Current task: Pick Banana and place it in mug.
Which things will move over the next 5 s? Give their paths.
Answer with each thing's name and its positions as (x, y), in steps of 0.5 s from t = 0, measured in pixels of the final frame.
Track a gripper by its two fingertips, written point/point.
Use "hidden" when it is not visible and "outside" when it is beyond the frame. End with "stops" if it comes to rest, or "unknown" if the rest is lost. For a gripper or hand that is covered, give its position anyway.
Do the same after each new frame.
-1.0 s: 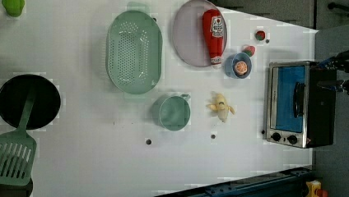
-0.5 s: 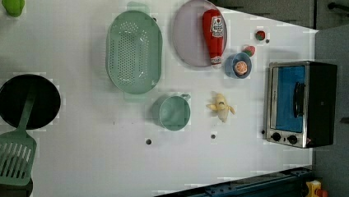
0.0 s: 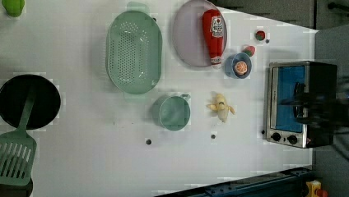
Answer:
peeled banana plush toy: (221, 107) (221, 107) (221, 107) (219, 108) (223, 105) (243, 111) (281, 105) (243, 119) (196, 126) (186, 118) (181, 119)
robot gripper: (280, 102)/(294, 120) (234, 114)/(234, 117) (224, 107)/(224, 110) (217, 106)/(217, 109) (220, 103)/(220, 106) (240, 110)/(240, 112) (277, 104)/(277, 107) (240, 116)/(240, 120) (192, 123)/(191, 126) (184, 115)/(182, 119) (181, 112)/(181, 116)

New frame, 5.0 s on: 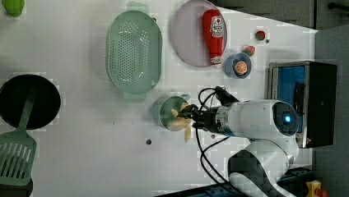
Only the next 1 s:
peeled banana plush toy: (181, 120) (176, 116) (171, 113)
robot gripper: (178, 113)/(177, 116) (213, 102)/(221, 115) (247, 92)/(264, 114)

